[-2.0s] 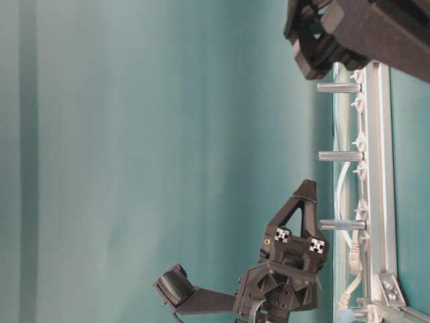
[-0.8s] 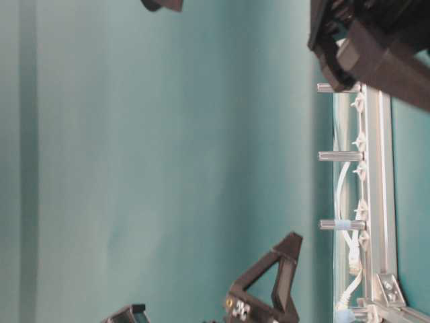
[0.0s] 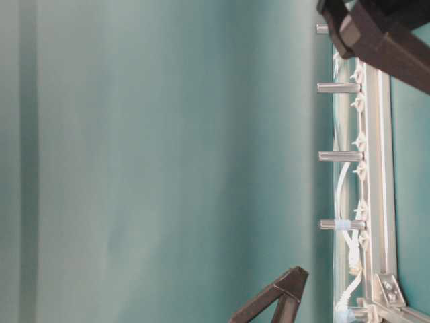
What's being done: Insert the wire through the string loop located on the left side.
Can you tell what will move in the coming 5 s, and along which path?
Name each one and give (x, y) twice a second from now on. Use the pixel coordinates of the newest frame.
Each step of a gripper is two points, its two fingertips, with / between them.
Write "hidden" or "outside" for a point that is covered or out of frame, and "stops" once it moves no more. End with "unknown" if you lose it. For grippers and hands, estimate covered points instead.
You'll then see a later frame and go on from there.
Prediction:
left gripper: (304, 271)/(298, 268) (324, 287)/(313, 283) (347, 305)/(332, 301) (360, 318)/(345, 314) (364, 322)/(349, 319) (363, 322)/(348, 318) outside outside outside outside outside

